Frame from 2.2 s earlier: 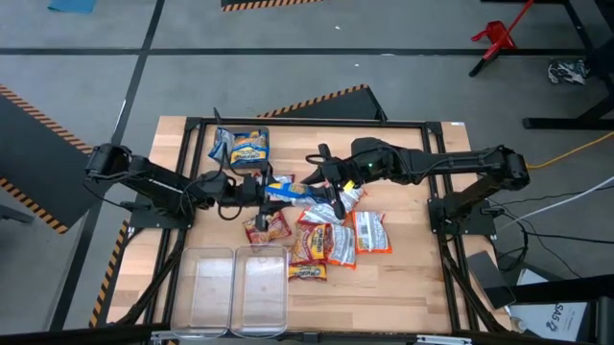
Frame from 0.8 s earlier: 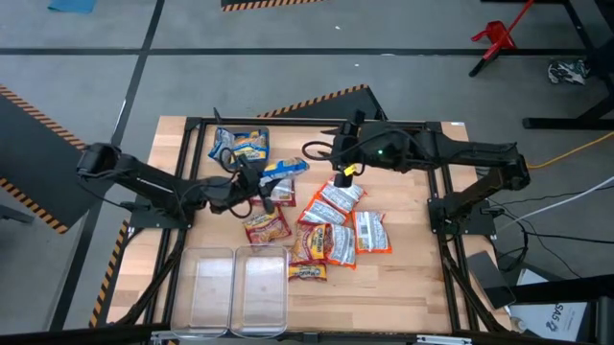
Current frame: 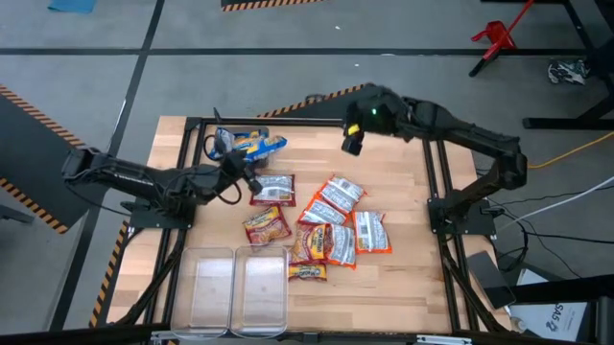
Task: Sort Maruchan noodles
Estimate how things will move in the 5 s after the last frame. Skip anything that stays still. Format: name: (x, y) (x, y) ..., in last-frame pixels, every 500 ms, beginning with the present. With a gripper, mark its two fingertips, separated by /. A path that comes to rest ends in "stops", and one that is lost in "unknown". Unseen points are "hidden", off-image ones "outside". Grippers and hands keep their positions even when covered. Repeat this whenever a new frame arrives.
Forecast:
blue and yellow snack bag: (263, 149) (252, 135) (249, 140) stops
robot's left gripper: (260, 147)/(265, 152) (247, 132)/(252, 137) (244, 133)/(248, 138) (241, 134)/(247, 141) (249, 146)/(255, 155) (253, 152)/(259, 160) (254, 147)/(260, 156) (257, 146)/(262, 156) (262, 156)/(266, 166) (264, 162)/(265, 174) (264, 163)/(265, 176)
robot's right gripper: (338, 123)/(344, 109) (345, 121)/(350, 108) (345, 121)/(351, 108) (345, 122)/(351, 109) (344, 128)/(348, 115) (342, 132)/(346, 119) (337, 136)/(339, 122) (326, 145)/(327, 133) (317, 148)/(317, 136) (312, 152)/(309, 140) (316, 146)/(313, 133)

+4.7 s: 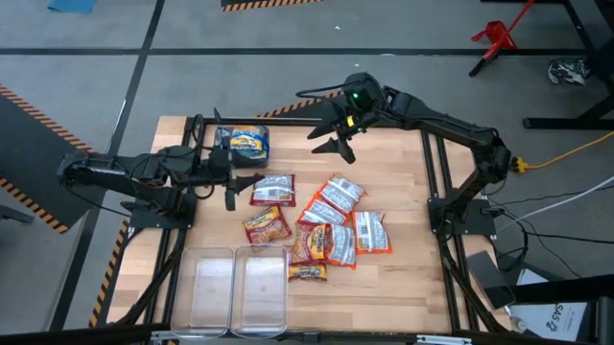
robot's left gripper: (264, 164)/(265, 176) (264, 163)/(265, 175) (265, 150)/(266, 161) (269, 147)/(270, 158) (269, 157)/(268, 166) (267, 155)/(268, 164) (267, 159)/(268, 167) (265, 156)/(266, 164) (265, 159)/(267, 167) (254, 154)/(256, 163) (251, 160)/(254, 169)
robot's right gripper: (312, 152)/(309, 139) (325, 134)/(323, 118) (382, 110)/(385, 91) (381, 134)/(383, 118) (369, 144)/(369, 130) (359, 151)/(359, 140) (355, 152)/(354, 139) (380, 130)/(380, 115) (394, 128)/(395, 114) (403, 123)/(407, 109) (394, 139)/(397, 129)

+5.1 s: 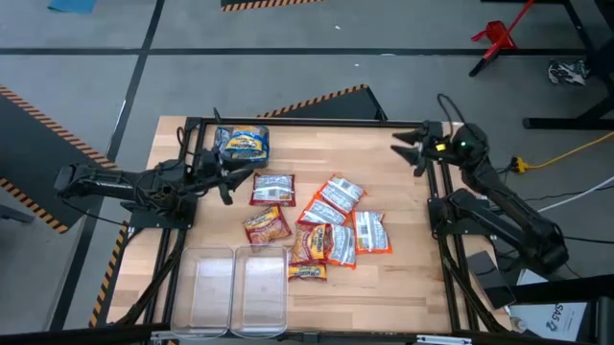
maroon and yellow snack bag: (310, 243) (310, 243) (310, 243) (310, 243) (310, 243) (309, 243) (308, 243) (305, 240) (302, 232) (297, 194) (297, 179)
robot's left gripper: (252, 161)/(254, 170) (257, 166)/(259, 174) (256, 165)/(259, 173) (256, 165)/(259, 173) (256, 165)/(259, 173) (256, 164)/(259, 172) (255, 163)/(258, 171) (255, 162)/(258, 169) (256, 163)/(259, 171) (261, 171)/(263, 183) (266, 170)/(269, 188)
robot's right gripper: (390, 146)/(392, 136) (374, 175)/(374, 162) (363, 186)/(364, 170) (344, 219)/(341, 194) (328, 245)/(317, 224) (326, 262)/(312, 245) (319, 257)/(305, 240) (310, 248)/(303, 237) (304, 233)/(304, 232) (302, 188)/(302, 187) (299, 177)/(299, 176)

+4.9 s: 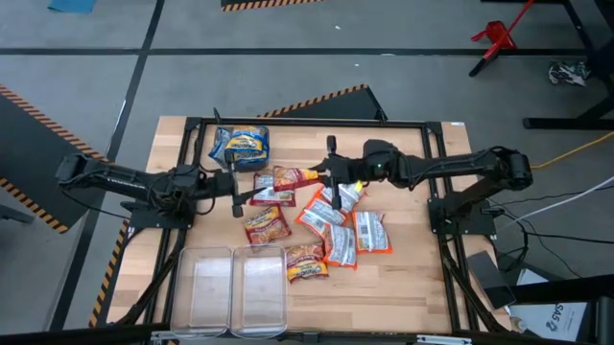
maroon and yellow snack bag: (297, 178) (296, 180) (294, 184) (294, 185) (295, 183) (290, 174) (278, 208) (253, 244) (228, 267) (212, 279) (208, 276)
robot's left gripper: (264, 171)/(267, 188) (271, 171)/(273, 191) (287, 176)/(288, 195) (290, 173)/(292, 193) (290, 176)/(292, 189) (284, 168)/(286, 175) (274, 197)/(275, 203) (248, 239)/(247, 246) (219, 269)/(218, 274) (191, 284)/(191, 289) (195, 272)/(195, 277)
robot's right gripper: (299, 176)/(299, 176) (299, 177)/(299, 177) (296, 180)/(296, 180) (296, 183)/(296, 183) (296, 184)/(296, 180) (307, 184)/(306, 167) (336, 180)/(335, 161) (339, 182)/(338, 163) (340, 182)/(339, 164) (339, 184)/(338, 166) (338, 187)/(337, 170)

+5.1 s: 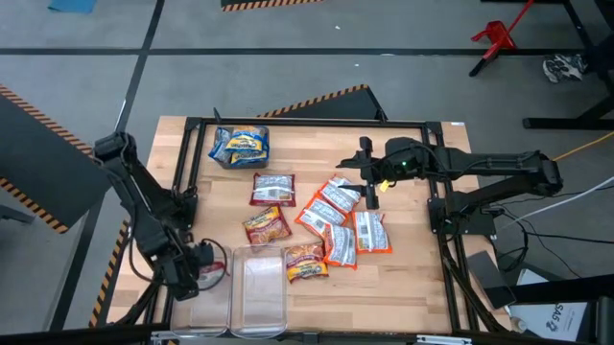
maroon and yellow snack bag: (207, 275) (209, 269) (210, 268) (210, 267) (209, 263) stops
robot's left gripper: (196, 272)/(196, 277) (201, 262)/(202, 268) (201, 265)/(201, 272) (198, 258)/(198, 269) (204, 253)/(205, 264) (224, 224)/(226, 236) (240, 209)/(244, 220) (249, 195)/(254, 205) (257, 202)/(261, 210) (258, 207)/(262, 214) (258, 211)/(262, 218)
robot's right gripper: (338, 187)/(336, 169) (338, 187)/(336, 169) (338, 190)/(336, 172) (339, 191)/(336, 174) (339, 191)/(336, 174) (326, 199)/(323, 183) (302, 227)/(294, 213) (294, 228)/(287, 215) (297, 218)/(291, 196) (298, 224)/(293, 202) (294, 229)/(287, 207)

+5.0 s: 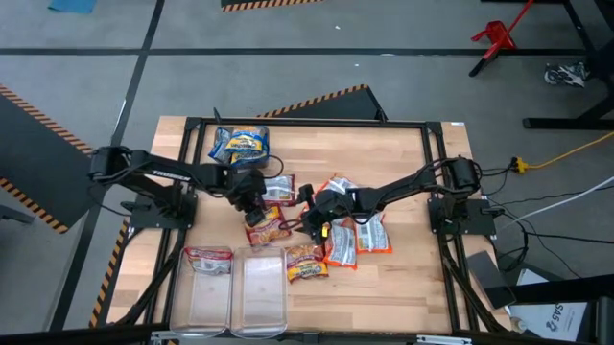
maroon and yellow snack bag: (267, 226) (270, 226) (272, 223) (272, 222) (273, 220) stops
robot's left gripper: (258, 211)/(262, 218) (260, 213)/(265, 219) (262, 209)/(267, 215) (263, 211)/(268, 217) (266, 212)/(271, 218) (268, 212)/(273, 216) (271, 203)/(276, 205) (271, 200)/(275, 200) (271, 205)/(276, 206) (277, 208)/(280, 206) (280, 209)/(282, 205)
robot's right gripper: (294, 229)/(287, 207) (293, 236)/(284, 215) (288, 236)/(278, 217) (283, 232)/(274, 215) (283, 224)/(278, 215) (282, 216)/(280, 212) (282, 207)/(281, 204) (284, 212)/(284, 210) (279, 211)/(278, 211) stops

